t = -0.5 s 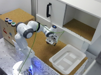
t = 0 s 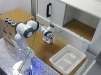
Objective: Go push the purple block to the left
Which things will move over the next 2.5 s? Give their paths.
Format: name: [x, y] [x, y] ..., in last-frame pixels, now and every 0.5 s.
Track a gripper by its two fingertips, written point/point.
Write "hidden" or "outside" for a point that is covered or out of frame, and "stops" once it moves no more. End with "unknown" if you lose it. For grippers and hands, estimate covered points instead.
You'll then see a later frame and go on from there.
gripper: [49, 41]/[49, 41] [46, 40]/[46, 40] [43, 38]/[43, 38] [42, 37]/[42, 37] [40, 34]/[40, 34] [42, 35]/[37, 33]

